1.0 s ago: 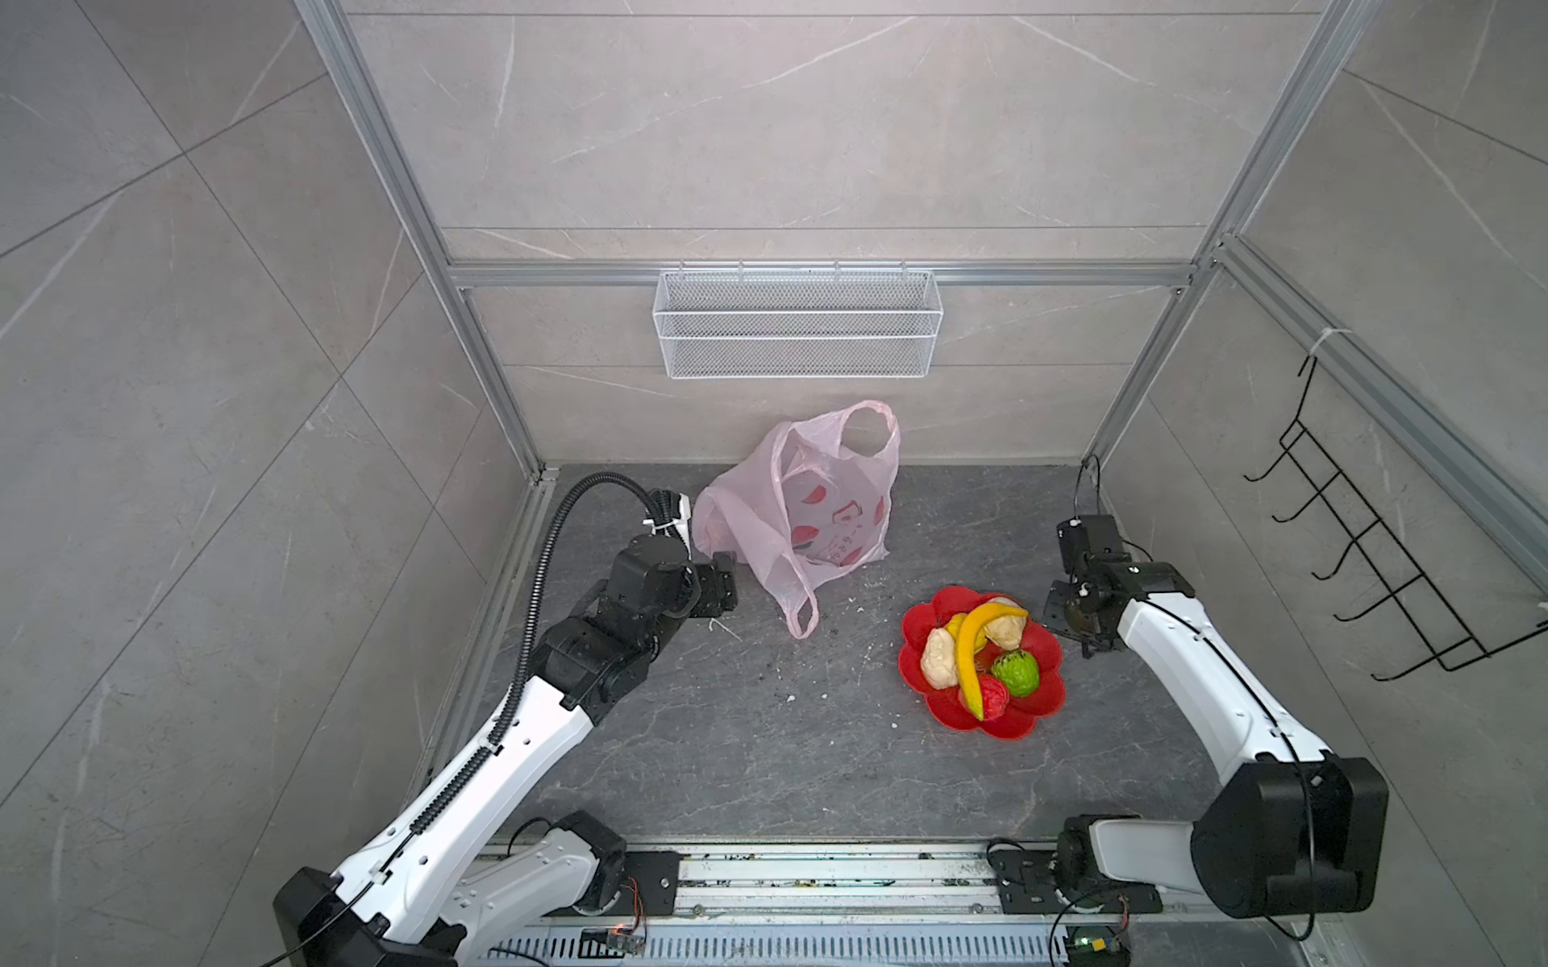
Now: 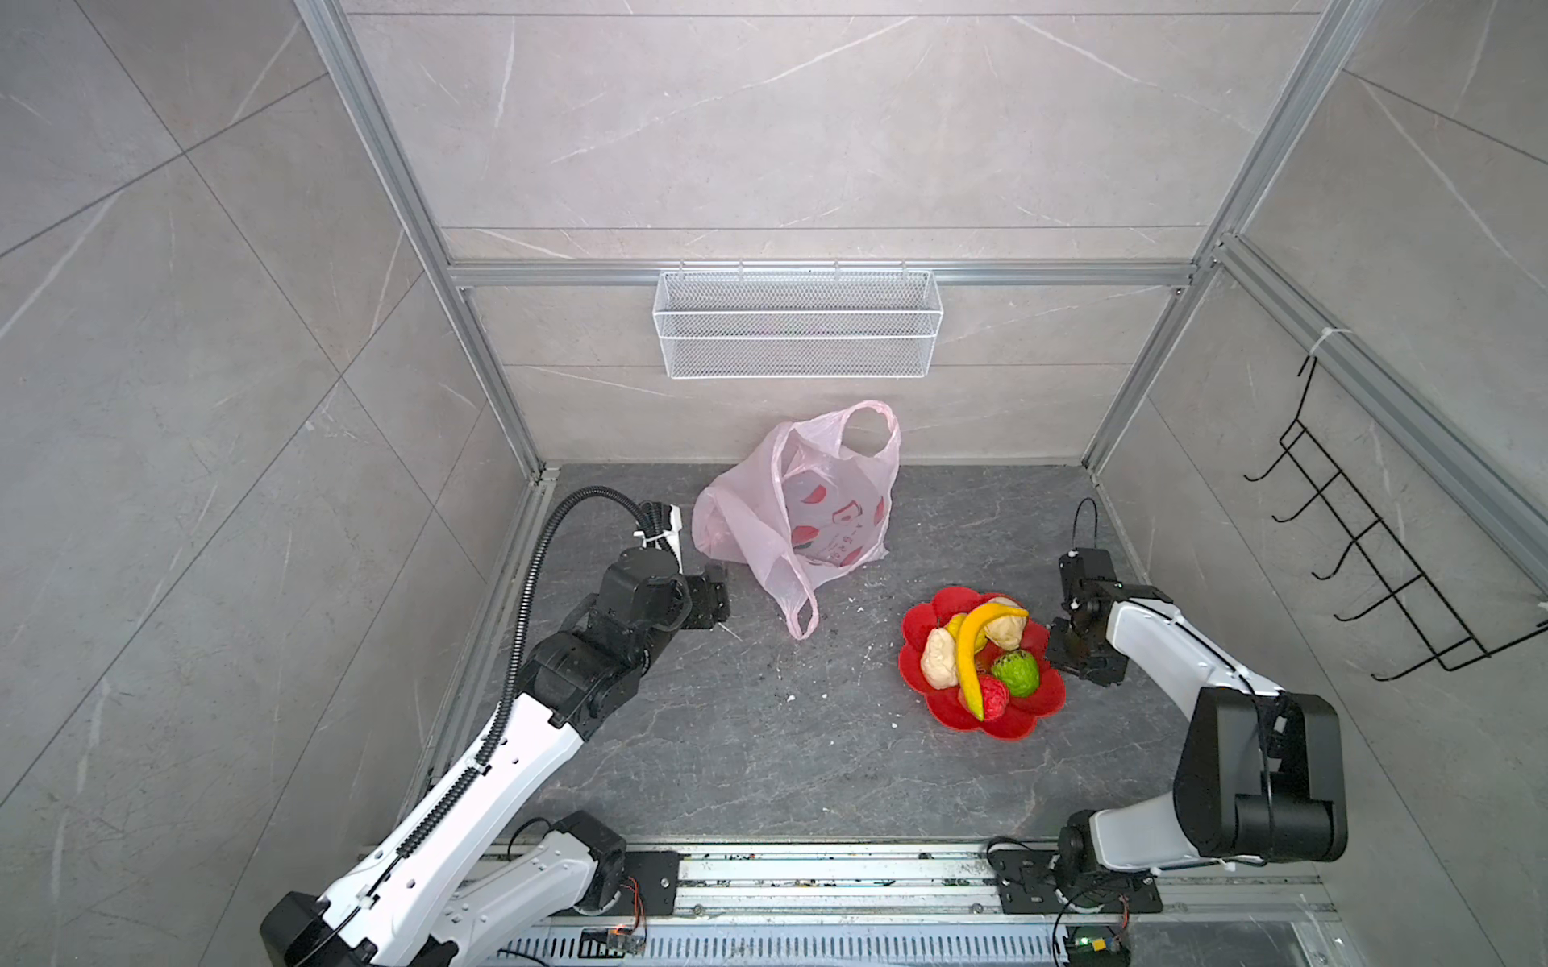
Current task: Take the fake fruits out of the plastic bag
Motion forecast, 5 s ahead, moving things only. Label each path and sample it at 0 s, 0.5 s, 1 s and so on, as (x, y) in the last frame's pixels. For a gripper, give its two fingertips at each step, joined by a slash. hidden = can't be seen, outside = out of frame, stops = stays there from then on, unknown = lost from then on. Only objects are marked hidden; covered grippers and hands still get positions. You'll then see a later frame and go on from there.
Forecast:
red flower-shaped bowl: (982, 660) (977, 660) (955, 658) (917, 655) (874, 655) (843, 655) stops
yellow banana: (972, 650) (967, 650) (946, 648) (905, 645) (862, 645) (831, 645) stops
green fruit: (1016, 672) (1011, 670) (989, 665) (951, 660) (908, 660) (877, 660) stops
red fruit: (989, 696) (984, 694) (965, 691) (926, 691) (884, 691) (853, 691) stops
cream pear-shaped fruit: (938, 658) (934, 658) (914, 658) (876, 658) (833, 658) (804, 658) stops
tan fruit: (1004, 624) (997, 621) (975, 619) (934, 616) (893, 616) (865, 616) stops
left gripper: (718, 575)/(726, 609) (716, 575)/(723, 609) (716, 578)/(723, 612) (711, 585)/(721, 619) (688, 581)/(702, 615) (680, 580)/(695, 614) (670, 577)/(688, 611) (647, 581)/(669, 611) (612, 602)/(644, 625) stops
right gripper: (1050, 658)/(1055, 638) (1042, 655)/(1047, 636) (1026, 650)/(1030, 631) (984, 648)/(989, 629) (942, 650)/(944, 631) (913, 650)/(915, 631) (926, 649)/(930, 621) (930, 636)/(938, 605) (937, 623)/(947, 595) (943, 611)/(958, 586) (965, 606)/(982, 583)

